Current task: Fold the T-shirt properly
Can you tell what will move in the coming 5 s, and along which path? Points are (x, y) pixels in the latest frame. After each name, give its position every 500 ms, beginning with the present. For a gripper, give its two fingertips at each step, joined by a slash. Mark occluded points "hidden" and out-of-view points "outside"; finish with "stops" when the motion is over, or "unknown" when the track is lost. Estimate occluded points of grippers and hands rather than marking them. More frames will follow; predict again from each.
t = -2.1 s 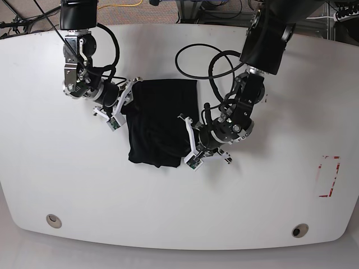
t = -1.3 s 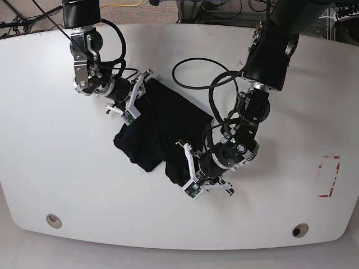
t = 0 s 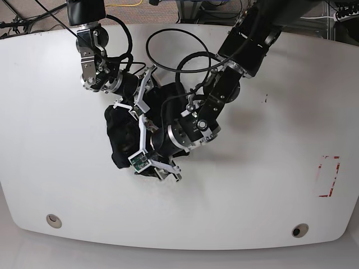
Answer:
black T-shirt: (149, 128) (150, 126) (150, 122) (151, 120) (151, 119) (150, 117) (153, 114) (156, 113) (149, 114) (136, 115) (125, 115)
robot's left gripper: (135, 176)/(123, 159) (136, 174)/(117, 150) (162, 202)/(135, 183) (209, 161)/(185, 150) (193, 145)/(182, 140) (176, 123)/(170, 121) (179, 119)/(174, 116) (179, 119)/(174, 116) (179, 119)/(174, 116) (179, 118)/(174, 115) (180, 116)/(176, 113)
robot's right gripper: (164, 96)/(158, 101) (164, 95)/(158, 101) (164, 94)/(158, 100) (146, 101)/(139, 106) (133, 108)/(114, 121) (120, 128)/(95, 141) (147, 139)/(127, 151) (150, 137)/(138, 144) (143, 141)/(140, 142) (114, 135)/(111, 136) (95, 127)/(85, 130)

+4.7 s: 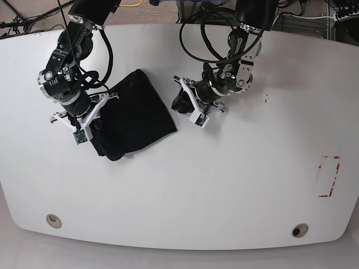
black T-shirt: (131, 116) (121, 115) (118, 114) (117, 114) (116, 114) (138, 110) (173, 99) (188, 94) stops
robot's left gripper: (181, 115)/(176, 112) (180, 116)/(175, 113) (181, 119)/(176, 116) (161, 144)/(149, 135) (153, 148)/(137, 138) (144, 122)/(129, 111) (171, 112)/(156, 103) (193, 118)/(178, 108) (201, 122)/(185, 113) (229, 158)/(211, 151) (234, 147)/(218, 137)
robot's right gripper: (100, 130)/(97, 131) (101, 124)/(84, 128) (81, 125)/(62, 127) (84, 128)/(68, 131) (83, 118)/(74, 118) (109, 120)/(101, 122) (155, 116)/(147, 121) (162, 119)/(154, 124) (149, 118)/(139, 123) (157, 93)/(148, 99) (185, 77)/(178, 83)

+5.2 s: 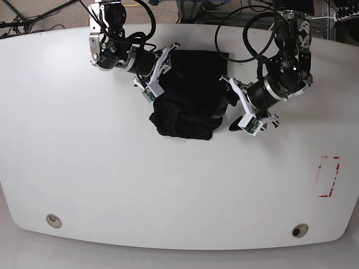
robot's left gripper: (230, 133)/(216, 122) (208, 112)/(196, 98) (218, 118)/(206, 106) (220, 163)/(207, 152) (227, 187)/(211, 178) (233, 138)/(222, 123) (228, 110)/(217, 96) (216, 143)/(205, 130) (216, 173)/(202, 165) (251, 195)/(234, 188) (231, 136)/(217, 124)

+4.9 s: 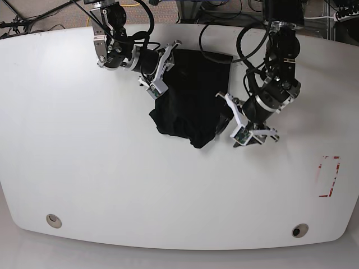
black T-shirt: (191, 95) (192, 96) (192, 96) (195, 102) (197, 105) (198, 104) stops
robot's left gripper: (233, 151)/(218, 140) (218, 121)/(205, 108) (216, 144)/(203, 136) (245, 157)/(230, 154) (258, 161)/(241, 157) (242, 134)/(227, 125) (231, 128)/(216, 117) (214, 104)/(201, 92) (213, 100)/(200, 89) stops
robot's right gripper: (191, 75)/(185, 80) (191, 75)/(184, 80) (191, 75)/(184, 80) (191, 75)/(184, 80) (186, 80)/(178, 87) (169, 107)/(152, 121) (166, 129)/(150, 140) (162, 131)/(155, 135) (154, 138)/(151, 140) (138, 136)/(134, 138) (160, 138)/(140, 146)

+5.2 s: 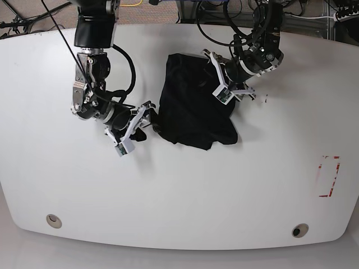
black T-shirt: (196, 103) (196, 103) (193, 103) (186, 106) (180, 110) (174, 112) (172, 112) (174, 111) (176, 110) (176, 112) (179, 106)
robot's left gripper: (213, 100)/(200, 89) (213, 101)/(200, 90) (215, 104)/(202, 92) (222, 99)/(209, 88) (212, 102)/(200, 92) (209, 102)/(197, 92) (209, 101)/(197, 92) (211, 102)/(199, 92) (213, 113)/(199, 102) (213, 120)/(200, 108) (215, 149)/(200, 138)
robot's right gripper: (163, 134)/(146, 141) (172, 134)/(163, 139) (156, 137)/(154, 138) (152, 138)/(150, 139) (152, 142)/(150, 143) (128, 148)/(126, 149) (122, 139)/(118, 140) (122, 143)/(102, 147) (147, 118)/(132, 127) (179, 96)/(174, 101) (186, 85)/(181, 89)

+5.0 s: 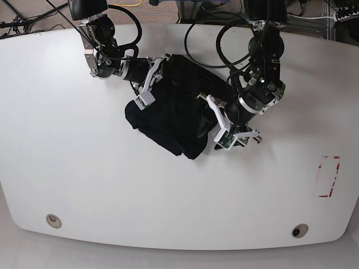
black T-shirt: (179, 106) (182, 103) (183, 108) (184, 110) (185, 111) (185, 111) (189, 112) (217, 113) (272, 112) (317, 103) (353, 94)
robot's left gripper: (215, 149)/(200, 138) (197, 159)/(183, 151) (208, 174)/(192, 170) (220, 173)/(202, 166) (212, 140)/(193, 131) (211, 136)/(191, 126) (210, 126)/(192, 117) (243, 127)/(224, 122) (296, 119)/(278, 115) (339, 112)/(322, 107) outside
robot's right gripper: (186, 85)/(181, 89) (190, 78)/(185, 82) (188, 76)/(183, 80) (184, 78)/(179, 83) (145, 93)/(140, 97) (123, 100)/(112, 105) (121, 98)/(105, 105) (122, 97)/(106, 104) (122, 96)/(106, 104) (127, 95)/(111, 103) (127, 92)/(111, 100)

